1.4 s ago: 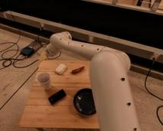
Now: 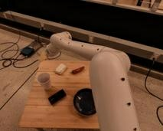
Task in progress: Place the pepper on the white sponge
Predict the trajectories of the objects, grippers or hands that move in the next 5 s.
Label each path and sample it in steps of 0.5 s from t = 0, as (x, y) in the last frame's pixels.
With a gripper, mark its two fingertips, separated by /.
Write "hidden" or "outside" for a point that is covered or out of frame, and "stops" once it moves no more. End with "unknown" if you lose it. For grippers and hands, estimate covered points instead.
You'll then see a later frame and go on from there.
robot's right gripper: (40, 62)/(52, 55) (40, 62)/(52, 55) (40, 62)/(52, 55) (46, 60)/(58, 54) (57, 60)/(70, 57) (65, 63)/(77, 63) (68, 67)/(81, 67) (69, 68)/(82, 69) (70, 69)/(83, 70) (71, 69)/(83, 71) (73, 69)/(82, 69)

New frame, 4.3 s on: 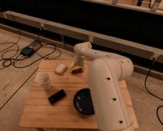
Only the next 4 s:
red chili pepper: (77, 71) (78, 71) (76, 70) (75, 69) (69, 64) (64, 64) (60, 64) (60, 65) (60, 66)
robot's right gripper: (71, 70)/(83, 71) (72, 68)/(83, 69) (75, 69)/(79, 69) (74, 67)/(75, 67) (69, 62)/(70, 62) (61, 60)/(61, 60) (59, 63)/(60, 63) (56, 65)/(62, 64) (53, 65)/(65, 63)

